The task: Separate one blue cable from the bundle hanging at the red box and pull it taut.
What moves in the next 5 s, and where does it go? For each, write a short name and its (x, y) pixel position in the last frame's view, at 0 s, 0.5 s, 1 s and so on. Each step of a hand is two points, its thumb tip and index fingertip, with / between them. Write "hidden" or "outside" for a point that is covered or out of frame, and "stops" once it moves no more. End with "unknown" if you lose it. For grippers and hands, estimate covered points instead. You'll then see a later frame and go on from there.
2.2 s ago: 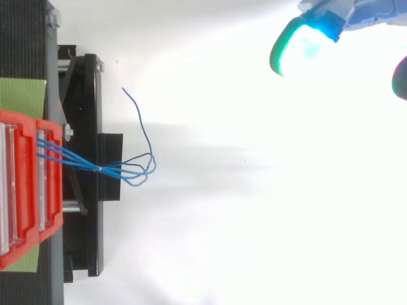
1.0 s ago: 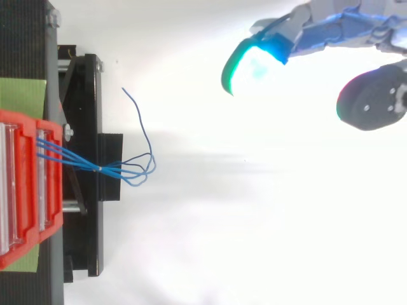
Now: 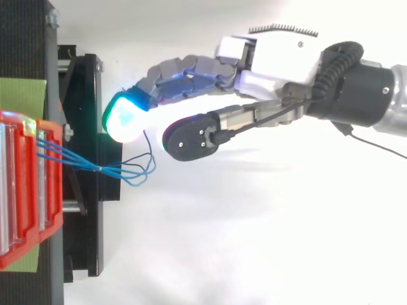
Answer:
blue cable bundle: (107, 160) (107, 160) (107, 160) (109, 160) (109, 160) (110, 160) (112, 157) (114, 154) (118, 157) (125, 160) (130, 158)
five-fingered robot hand: (165, 144)/(121, 138) (153, 194)/(112, 173) (141, 212)/(98, 189) (134, 215)/(97, 197) (130, 205)/(102, 193) (127, 198)/(105, 187) (124, 196)/(107, 185) (117, 188)/(106, 181) (120, 196)/(108, 183) (127, 201)/(117, 185) (128, 194)/(125, 185)

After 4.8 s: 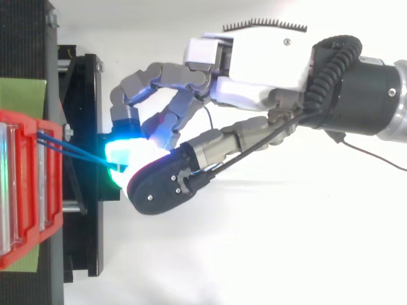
blue cable bundle: (130, 158) (130, 158) (130, 159) (130, 160) (129, 160) (129, 161) (130, 160) (127, 163) (124, 166) (127, 165) (128, 165)
five-fingered robot hand: (128, 193)/(124, 185) (128, 197)/(126, 185) (130, 199)/(128, 184) (133, 200)/(131, 183) (132, 200)/(130, 183) (130, 200)/(128, 185) (127, 199)/(126, 186) (135, 208)/(127, 186) (141, 213)/(128, 187) (131, 197)/(127, 188) (126, 193)/(128, 189)

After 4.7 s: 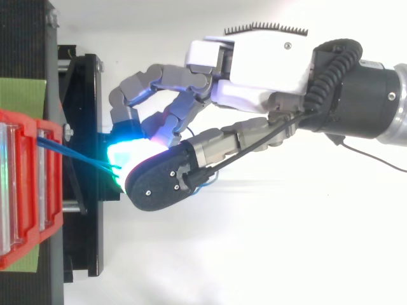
blue cable bundle: (128, 164) (128, 165) (127, 166) (126, 167) (126, 168) (125, 170) (124, 171) (123, 171) (123, 170) (125, 169) (127, 162)
five-fingered robot hand: (127, 191)/(127, 188) (125, 194)/(128, 189) (124, 196)/(127, 191) (124, 197)/(128, 192) (125, 200)/(127, 194) (125, 204)/(125, 197) (125, 207)/(126, 199) (125, 206)/(127, 199) (124, 207)/(127, 199) (126, 206)/(131, 198) (134, 196)/(139, 191)

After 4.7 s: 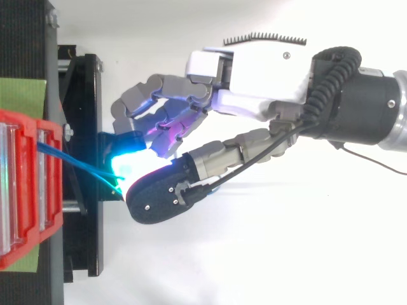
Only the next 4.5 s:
blue cable bundle: (126, 168) (128, 158) (130, 148) (131, 144) (130, 151) stops
five-fingered robot hand: (127, 205)/(134, 198) (139, 190)/(143, 187) (151, 176)/(153, 177) (157, 173)/(158, 175) (155, 187)/(154, 184) stops

